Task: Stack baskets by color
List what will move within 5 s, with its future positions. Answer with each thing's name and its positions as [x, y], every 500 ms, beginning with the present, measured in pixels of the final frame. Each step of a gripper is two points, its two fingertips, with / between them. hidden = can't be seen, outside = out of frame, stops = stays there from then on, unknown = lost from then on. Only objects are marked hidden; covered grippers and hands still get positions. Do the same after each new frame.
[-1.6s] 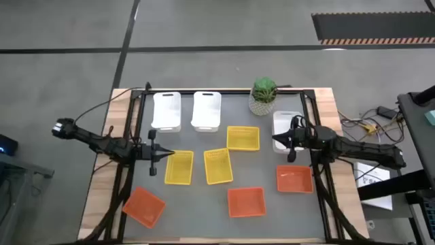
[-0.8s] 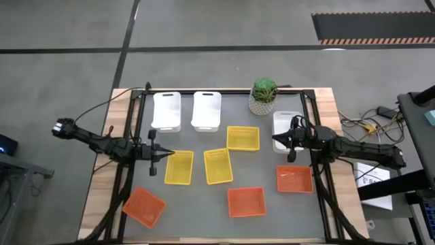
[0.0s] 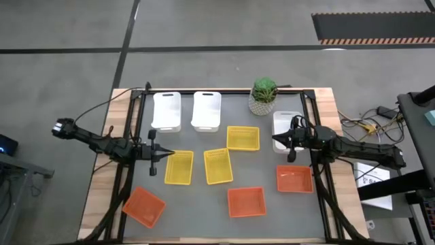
robot's left gripper: [175, 154]/[175, 154] [175, 154]/[175, 154] [175, 154]/[175, 154] [175, 154]/[175, 154] [176, 154]/[176, 154] [175, 154]/[175, 154] [172, 148]/[172, 148] [176, 148]/[176, 148] [180, 150]/[180, 150] [183, 150]/[183, 150] [195, 155]/[195, 155]
robot's right gripper: [271, 139]/[271, 139] [271, 139]/[271, 139] [271, 139]/[271, 139] [271, 139]/[271, 139] [271, 139]/[271, 139] [272, 132]/[272, 132] [270, 130]/[270, 130] [261, 145]/[261, 145] [248, 157]/[248, 157] [244, 176]/[244, 176] [246, 180]/[246, 180]

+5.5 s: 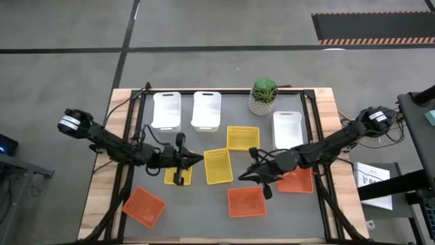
yellow basket: [218, 166] [218, 166] [218, 166] [218, 166] [219, 166] [213, 163] [196, 160] [182, 161] [180, 163] stops
robot's left gripper: [203, 157]/[203, 157] [197, 143]/[197, 143] [189, 140]/[189, 140] [184, 145]/[184, 145] [181, 145]/[181, 145] [167, 133]/[167, 133] [158, 126]/[158, 126] [152, 127]/[152, 127] [153, 129]/[153, 129] [154, 132]/[154, 132] [156, 135]/[156, 135]
robot's right gripper: [238, 179]/[238, 179] [237, 178]/[236, 174] [224, 187]/[224, 179] [217, 184]/[218, 177] [217, 182]/[217, 180] [211, 181]/[211, 181] [193, 173]/[193, 173] [180, 175]/[180, 175] [178, 178]/[178, 175] [185, 184]/[185, 177] [207, 182]/[207, 178]

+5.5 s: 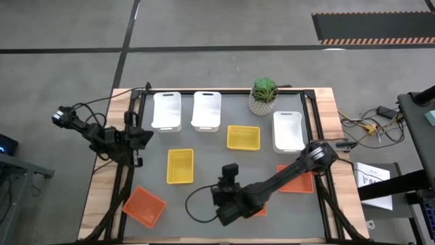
robot's left gripper: [159, 137]/[159, 137] [163, 140]/[163, 140] [179, 152]/[179, 152] [198, 151]/[198, 151] [219, 140]/[219, 140] [220, 137]/[220, 137] [221, 136]/[221, 136] [225, 136]/[225, 138] [216, 127]/[216, 135] [214, 123]/[214, 129] [215, 126]/[215, 126]
robot's right gripper: [219, 180]/[219, 177] [230, 185]/[230, 182] [250, 173]/[250, 169] [256, 168]/[256, 167] [273, 157]/[273, 156] [278, 156]/[278, 155] [283, 155]/[283, 154] [289, 152]/[289, 151] stops

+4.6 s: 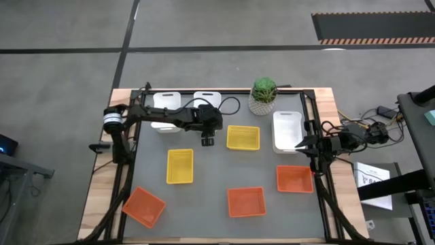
white basket: [207, 112] [207, 107] [202, 102] [182, 101] [165, 100] [164, 103] [164, 104] [165, 107] stops
robot's left gripper: [214, 124]/[214, 129] [215, 126]/[215, 126] [208, 122]/[208, 122] [178, 117]/[178, 117] [172, 117]/[172, 117] [172, 119]/[172, 119] [174, 120]/[174, 120] [173, 118]/[173, 121] [174, 114]/[175, 118] [175, 117]/[176, 120] [178, 122]/[178, 122]

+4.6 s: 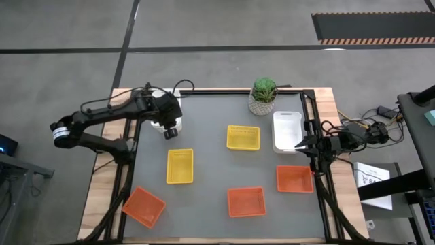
robot's left gripper: [175, 119]/[176, 121] [181, 122]/[181, 122] [205, 137]/[205, 137] [222, 152]/[222, 153] [223, 153]/[223, 154] [223, 154]/[223, 155] [223, 154]/[223, 155] [215, 144]/[215, 145] [211, 150]/[211, 151] [210, 151]/[210, 152] [207, 151]/[207, 152]
robot's right gripper: [289, 152]/[289, 151] [289, 152]/[289, 151] [289, 152]/[289, 151] [281, 154]/[281, 153] [269, 161]/[269, 160] [263, 169]/[263, 168] [262, 184]/[262, 183] [260, 191]/[259, 188] [249, 195]/[249, 185] [246, 194]/[246, 186] [245, 191]/[245, 191]

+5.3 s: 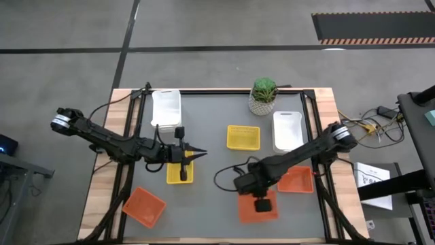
orange basket: [258, 206] [291, 190] [300, 181] [298, 180] stops
robot's left gripper: [207, 151]/[207, 152] [207, 152]/[207, 153] [207, 152]/[207, 153] [207, 152]/[207, 153] [207, 152]/[207, 153] [207, 152]/[207, 153] [207, 152]/[207, 153] [207, 152]/[207, 153] [206, 153]/[207, 154] [208, 155]/[208, 156] [218, 158]/[218, 159]
robot's right gripper: [255, 194]/[255, 194] [291, 176]/[291, 176] [298, 170]/[298, 170] [295, 169]/[295, 169] [294, 169]/[294, 169] [294, 172]/[293, 167] [293, 169]/[293, 168] [291, 166]/[291, 166] [262, 171]/[262, 171] [246, 167]/[246, 167] [251, 160]/[251, 160]

